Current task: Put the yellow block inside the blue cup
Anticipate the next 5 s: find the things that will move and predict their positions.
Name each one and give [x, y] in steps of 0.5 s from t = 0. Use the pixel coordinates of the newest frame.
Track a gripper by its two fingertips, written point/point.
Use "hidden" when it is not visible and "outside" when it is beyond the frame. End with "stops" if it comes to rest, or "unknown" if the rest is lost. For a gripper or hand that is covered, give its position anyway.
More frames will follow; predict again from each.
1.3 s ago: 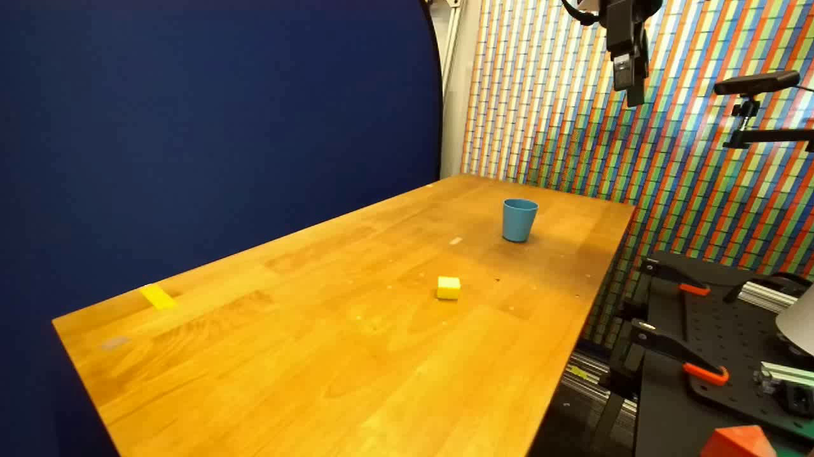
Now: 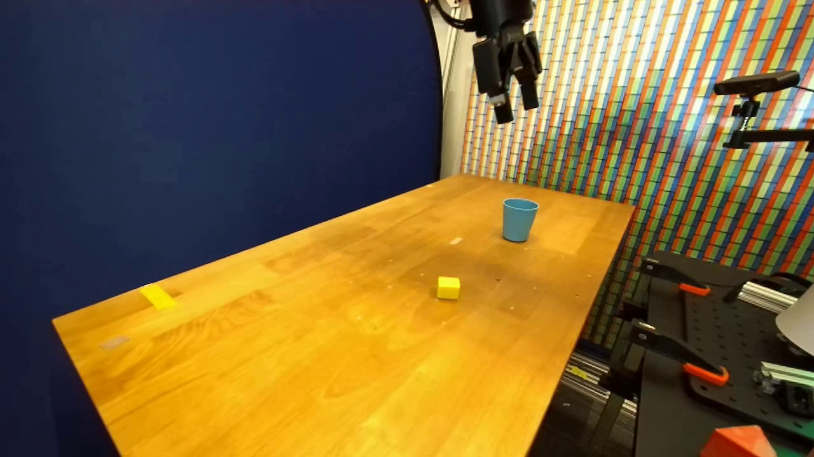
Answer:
yellow block: [448, 288] [448, 288] [448, 288] [448, 288] [448, 288] [448, 288] [448, 288] [447, 280] [478, 244] [510, 221] [530, 203]
gripper: [530, 109]/[507, 122] [449, 156]/[433, 174] [437, 175]/[424, 191] [458, 226]/[450, 248] [469, 262]/[465, 288] [464, 269]/[463, 297] [458, 274]/[457, 297] [457, 283]/[456, 294] [486, 247]/[480, 255] [528, 232]/[518, 238] [542, 204]/[527, 208]

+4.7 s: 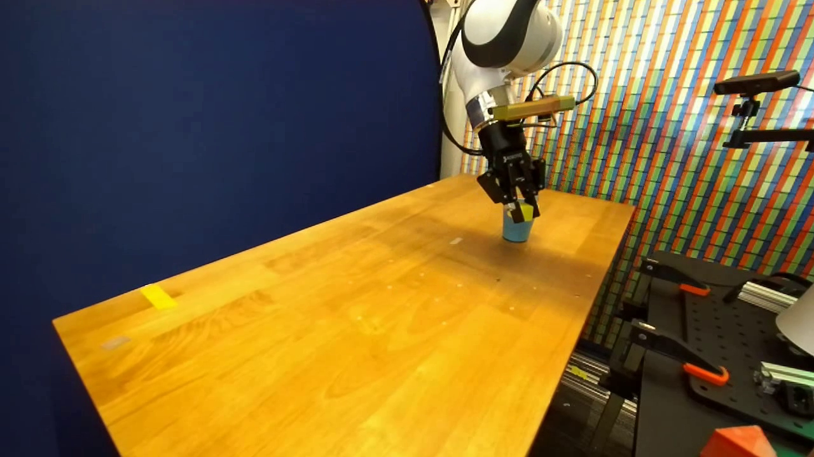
yellow block: [524, 212] [535, 195] [532, 189] [521, 188] [527, 184] [525, 178] [524, 173] [519, 168] hidden hidden hidden
gripper: [534, 218]/[521, 223] [547, 199]/[530, 202] [541, 197]/[524, 198] [529, 197]/[513, 196] [533, 195]/[520, 193] [542, 197]/[530, 194] [533, 184]/[520, 181] [525, 180]/[512, 177] [526, 183]/[503, 177] [523, 180]/[485, 172] [496, 162]/[445, 161]

